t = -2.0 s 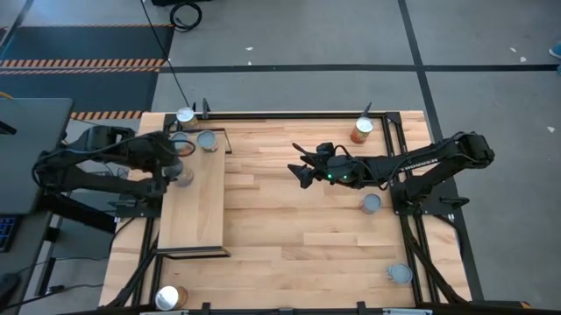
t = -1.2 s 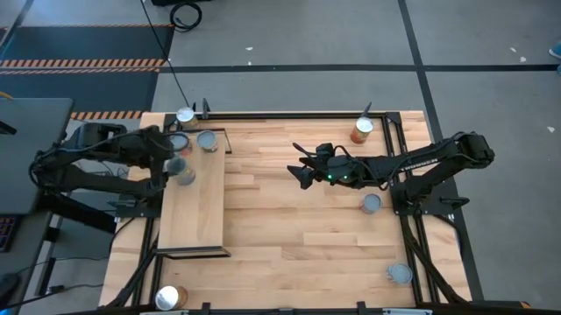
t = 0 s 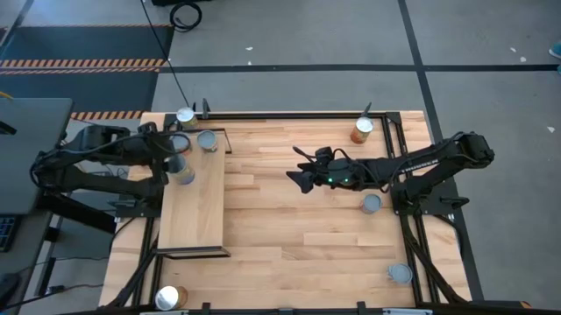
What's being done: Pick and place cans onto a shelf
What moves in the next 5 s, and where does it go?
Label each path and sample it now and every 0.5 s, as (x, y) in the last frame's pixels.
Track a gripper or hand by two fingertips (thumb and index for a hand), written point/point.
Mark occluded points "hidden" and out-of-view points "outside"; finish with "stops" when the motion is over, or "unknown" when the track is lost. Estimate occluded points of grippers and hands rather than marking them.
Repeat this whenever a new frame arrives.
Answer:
robot's left gripper: (172, 150)/(174, 162) (194, 148)/(197, 159) (188, 158)/(190, 167) (191, 160)/(193, 169) (197, 225)/(191, 234) (182, 295)/(182, 304) outside (207, 270)/(210, 277) (217, 144)/(224, 148) (169, 92)/(188, 95) (168, 90)/(190, 90)
robot's right gripper: (287, 173)/(298, 166) (287, 173)/(298, 167) (287, 175)/(297, 168) (287, 175)/(297, 168) (287, 172)/(298, 164) (282, 204)/(291, 191) (298, 259)/(302, 242) (299, 260)/(303, 243) (306, 219)/(309, 201) (315, 154)/(324, 140) (311, 145)/(321, 132)

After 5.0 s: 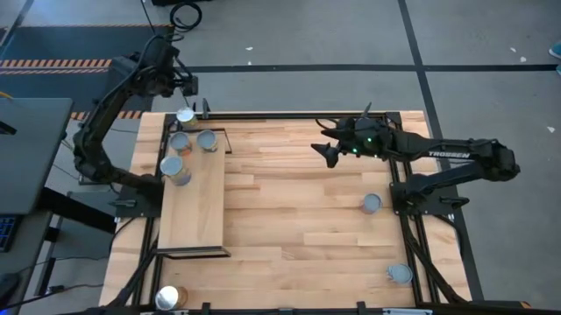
human hand: outside outside (187, 307)/(197, 299) (182, 303)/(194, 295) (179, 299)/(192, 290) (179, 294)/(190, 283) (178, 289)/(188, 276) (179, 291)/(188, 277) (179, 292)/(188, 279) (178, 297)/(187, 283) (176, 304)/(186, 290)
robot's left gripper: (168, 90)/(190, 90) (177, 106)/(198, 103) (180, 125)/(195, 113) (180, 125)/(193, 112) (184, 117)/(195, 103) (186, 121)/(192, 106) (182, 126)/(187, 111) (184, 126)/(188, 113) (188, 124)/(189, 118) (187, 120)/(187, 120) (187, 112)/(187, 112)
robot's right gripper: (311, 145)/(321, 132) (316, 140)/(325, 126) (317, 136)/(325, 122) (307, 132)/(314, 120) (297, 139)/(303, 127) (297, 143)/(303, 132) (299, 135)/(306, 125) stops

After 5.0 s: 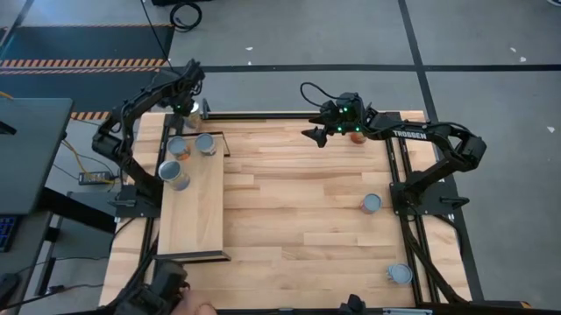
can with pale yellow label: (192, 115) (215, 107) (244, 122) (274, 137) (289, 163) (293, 192) (290, 195) (291, 195) (292, 194) (294, 196) (297, 199)
human hand: (176, 304)/(186, 290) (201, 305)/(209, 298) outside outside outside outside outside outside outside outside outside
robot's left gripper: (187, 112)/(187, 112) (207, 103)/(207, 103) (244, 107)/(244, 107) (270, 127)/(270, 127) (283, 159)/(283, 159) (289, 184)/(289, 184) (285, 182)/(285, 182) (285, 180)/(289, 191) (283, 181)/(283, 202) (294, 183)/(295, 203) (299, 186)/(299, 206)
robot's right gripper: (301, 132)/(308, 122) (302, 134)/(308, 123) (307, 130)/(313, 118) (313, 135)/(320, 122) (318, 177)/(316, 158) (314, 196)/(314, 176) (311, 196)/(312, 177) (321, 194)/(323, 176) (335, 187)/(340, 171) stops

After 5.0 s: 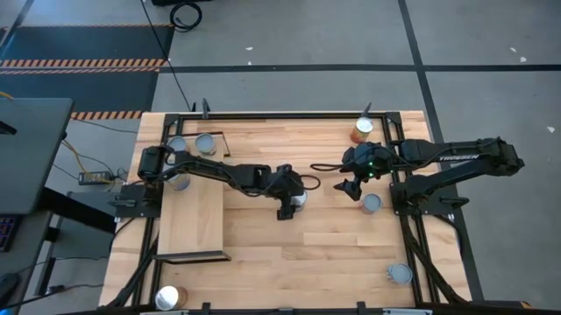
can with pale yellow label: (297, 199) (300, 199) (265, 186) (230, 172) (212, 168) (206, 171) (203, 172) (204, 173) (205, 174) (202, 172) (200, 172)
robot's left gripper: (299, 186)/(299, 206) (301, 190)/(301, 207) (289, 178)/(288, 198) (230, 158)/(233, 178) (204, 156)/(211, 175) (203, 157)/(209, 176) (200, 157)/(207, 176) (203, 159)/(210, 179) (199, 161)/(206, 180) (199, 158)/(206, 177) (194, 159)/(201, 178)

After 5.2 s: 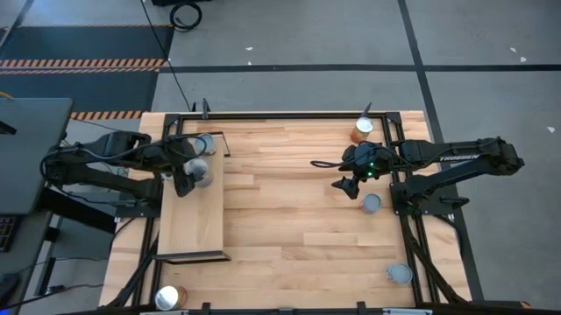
robot's left gripper: (194, 159)/(202, 178) (198, 160)/(206, 179) (197, 162)/(205, 181) (192, 161)/(199, 180) (211, 159)/(216, 177) (234, 174)/(236, 184) (226, 173)/(228, 181) (223, 167)/(225, 176) (222, 174)/(223, 182) (235, 199)/(234, 208) (236, 191)/(236, 201)
robot's right gripper: (332, 185)/(339, 170) (332, 185)/(339, 170) (332, 185)/(339, 170) (332, 185)/(339, 170) (332, 185)/(339, 170) (331, 184)/(338, 169) (331, 184)/(338, 169) (331, 184)/(338, 169) (331, 184)/(338, 170) (335, 182)/(341, 166) (354, 179)/(364, 162)

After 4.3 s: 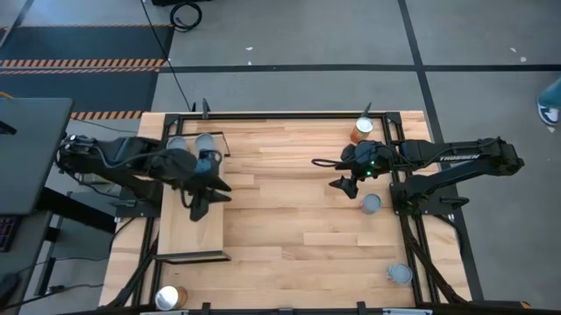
small can with red label: (371, 204) (371, 204) (371, 204) (370, 205) (368, 206) (311, 205) (276, 215) stops
robot's left gripper: (231, 191)/(231, 200) (235, 193)/(235, 203) (238, 186)/(238, 196) (238, 183)/(239, 196) (238, 182)/(239, 197) (233, 177)/(233, 193) (230, 169)/(232, 185) (233, 149)/(236, 167) (254, 164)/(257, 187) (275, 186)/(282, 206) (276, 200)/(282, 217)
robot's right gripper: (329, 184)/(335, 169) (351, 179)/(359, 162) (363, 192)/(374, 175) (362, 205)/(377, 192) (360, 216)/(373, 206) (303, 215)/(310, 201) (283, 225)/(284, 208) (285, 227)/(285, 204) (314, 220)/(314, 196) (333, 221)/(339, 200) (326, 209)/(336, 191)

